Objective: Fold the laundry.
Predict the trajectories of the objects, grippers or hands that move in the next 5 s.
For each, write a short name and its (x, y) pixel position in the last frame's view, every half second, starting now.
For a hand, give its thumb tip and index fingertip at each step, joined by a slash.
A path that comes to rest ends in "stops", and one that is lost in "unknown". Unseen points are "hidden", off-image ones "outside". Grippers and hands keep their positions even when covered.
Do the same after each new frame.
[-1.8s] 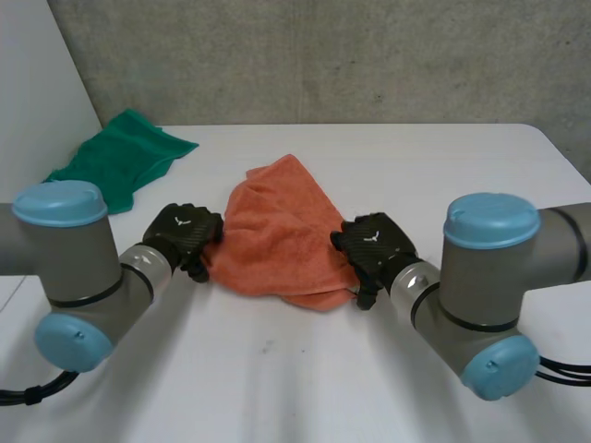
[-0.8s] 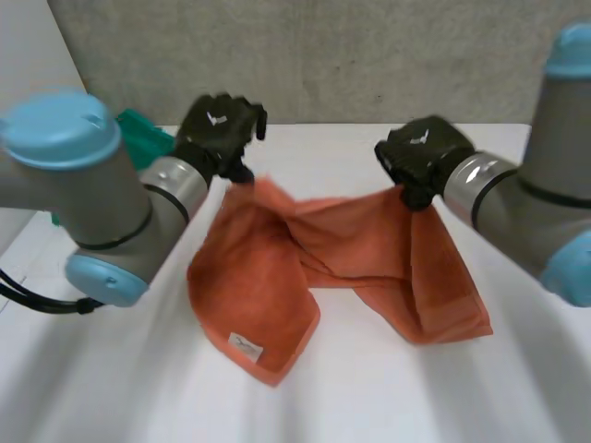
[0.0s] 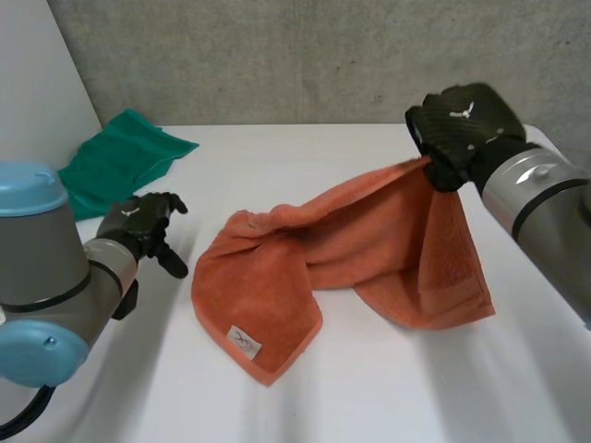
orange towel: (342, 263) (365, 260) (351, 197) (337, 134) (296, 241) (288, 254) (285, 241) (276, 209) (261, 196) (242, 194) (328, 215)
left robot hand: (182, 272)/(185, 211) (232, 284)/(239, 246) (198, 162)/(203, 130) (164, 39)/(166, 14) (171, 298)/(188, 241) (183, 316)/(208, 245) (198, 252)/(215, 207) (179, 163)/(192, 129) (157, 100)/(167, 68) (132, 54)/(140, 18) (144, 125)/(157, 96)
right robot hand: (441, 184)/(426, 160) (456, 151)/(441, 121) (455, 81)/(443, 60) (454, 11)/(445, 0) (427, 248)/(398, 202) (428, 269)/(400, 216) (426, 272)/(400, 214) (426, 259)/(404, 190) (413, 251)/(395, 188) (392, 246)/(377, 202) (474, 203)/(449, 169)

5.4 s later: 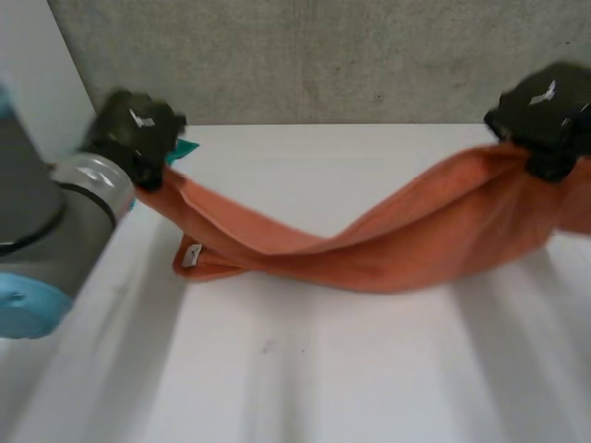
orange towel: (397, 233) (352, 164) (337, 201) (341, 207) (345, 212) (342, 252) (346, 256) (351, 245) (351, 249) (351, 247) (383, 253)
left robot hand: (153, 183)/(170, 159) (167, 80)/(174, 58) (187, 212)/(197, 183) (172, 211)/(179, 184) (156, 209)/(162, 186) (122, 275)/(141, 247) (143, 252)/(160, 226) (176, 224)/(189, 180) (187, 251)/(206, 173) (189, 256)/(208, 176) (183, 249)/(200, 168)
right robot hand: (540, 170)/(506, 142) (507, 84)/(489, 54) (454, 251)/(432, 221) (466, 253)/(451, 228) (477, 255)/(471, 234) (542, 283)/(523, 260) (543, 244)/(524, 221) (525, 236)/(508, 201) (537, 286)/(513, 228) (546, 271)/(533, 247) outside

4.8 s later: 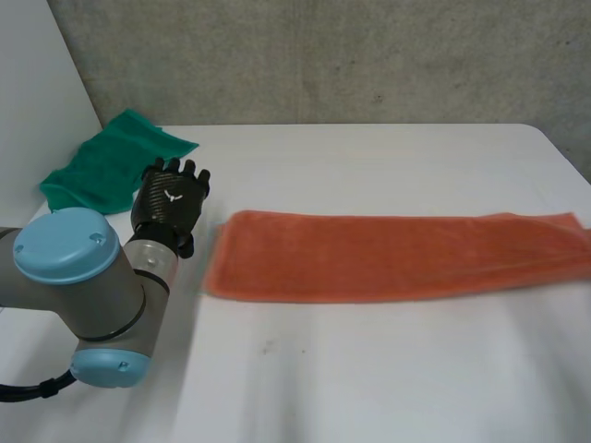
orange towel: (402, 256) (356, 249) (331, 260) (342, 260) (337, 262) (322, 266) (306, 269) (300, 270) (299, 270) (307, 260) (385, 221)
left robot hand: (187, 254)/(204, 174) (177, 243)/(194, 161) (182, 239)/(199, 156) (206, 234)/(226, 148) (224, 235)/(247, 149) (240, 241)/(263, 156) (255, 246)/(279, 162) (266, 221)/(312, 123) (272, 237)/(326, 138) (272, 238)/(324, 141) (272, 237)/(321, 140)
right robot hand: outside (356, 203)/(319, 174) (309, 245)/(274, 172) (416, 267)/(392, 220) (442, 273)/(423, 230) (413, 269)/(395, 214) (384, 265)/(368, 198) (383, 284)/(377, 209) (345, 318)/(342, 253) (349, 288)/(346, 236) (437, 212)/(432, 181)

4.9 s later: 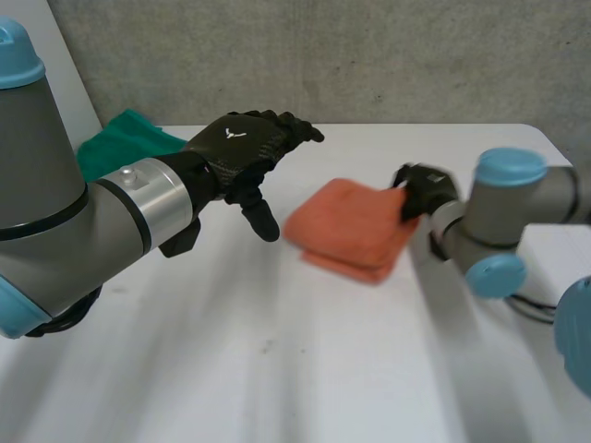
orange towel: (351, 228) (519, 191) (547, 197) stops
green towel: (113, 169) (113, 169) (113, 169) (113, 169) (113, 169) (113, 169) (120, 162) (282, 260) (328, 298) (328, 298) (325, 277)
left robot hand: (272, 236)/(321, 138) (274, 240)/(319, 145) (278, 239)/(320, 144) (271, 213)/(310, 112) (140, 175)/(163, 107) (109, 204)/(117, 157) (109, 164)/(115, 143) (344, 269)/(366, 231) (275, 273)/(306, 189) (200, 276)/(222, 228) (200, 236)/(214, 210)
right robot hand: (404, 216)/(395, 185) (567, 194)/(577, 166) outside outside (419, 191)/(384, 114) (410, 281)/(368, 208) (420, 281)/(380, 204) (461, 240)/(432, 155) (449, 282)/(410, 200) (431, 361)/(386, 284) (452, 326)/(424, 266)

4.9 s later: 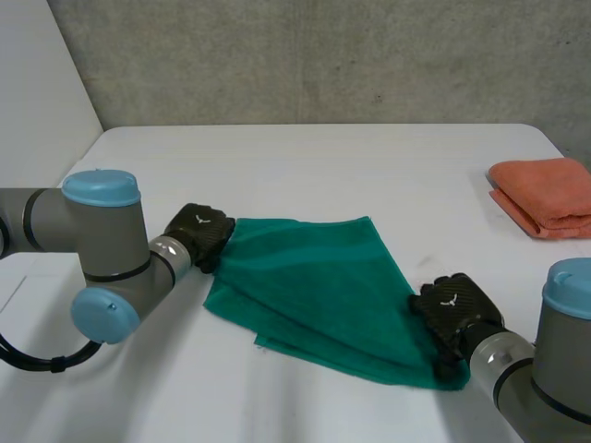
green towel: (328, 298) (311, 191) (299, 205) (284, 232) (268, 222) (296, 228) (339, 180) (301, 114) (302, 223) (305, 246) (303, 241)
left robot hand: (211, 268)/(226, 242) (156, 111)/(165, 82) (155, 126)/(160, 100) (161, 155)/(164, 132) (154, 138)/(157, 115) (158, 157)/(162, 135) (156, 118)/(161, 103) (156, 84)/(163, 66) (184, 248)/(196, 198) (172, 315)/(196, 250) (162, 310)/(180, 273)
right robot hand: (443, 371)/(414, 306) (486, 146)/(466, 104) (444, 122)/(424, 59) (391, 261)/(370, 182) (372, 293)/(357, 242) (415, 235)/(398, 213) (487, 122)/(464, 109) (451, 97)/(429, 75) (418, 260)/(389, 224) (412, 283)/(384, 241) (411, 283)/(383, 238)

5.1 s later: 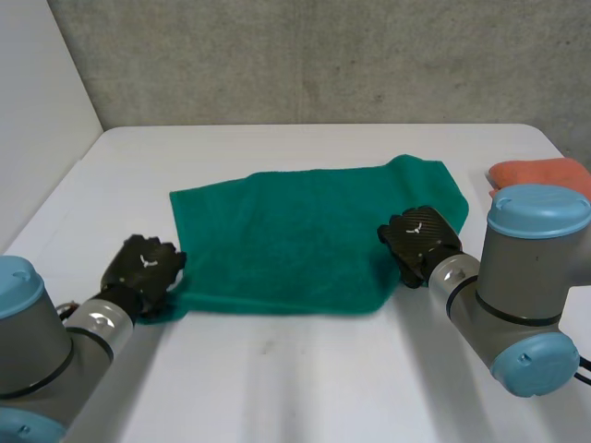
green towel: (303, 240) (308, 225) (309, 229) (309, 229) (309, 228) (309, 227) (309, 234) (309, 234) (307, 232) stops
left robot hand: (161, 306)/(176, 277) (114, 264)/(126, 238) (104, 258)/(115, 233) (105, 258)/(116, 234) (106, 258)/(117, 233) (106, 258)/(117, 233) (89, 260)/(123, 192) (127, 295)/(153, 229) (127, 299)/(154, 233) (127, 303)/(154, 237) (127, 309)/(155, 243)
right robot hand: (411, 283)/(383, 238) (456, 285)/(447, 220) (438, 309)/(422, 252) (426, 305)/(416, 264) (434, 277)/(425, 245) (442, 249)/(434, 226) (497, 286)/(468, 225) (441, 293)/(422, 244) (442, 278)/(424, 239) (442, 263)/(427, 234) (448, 250)/(433, 229)

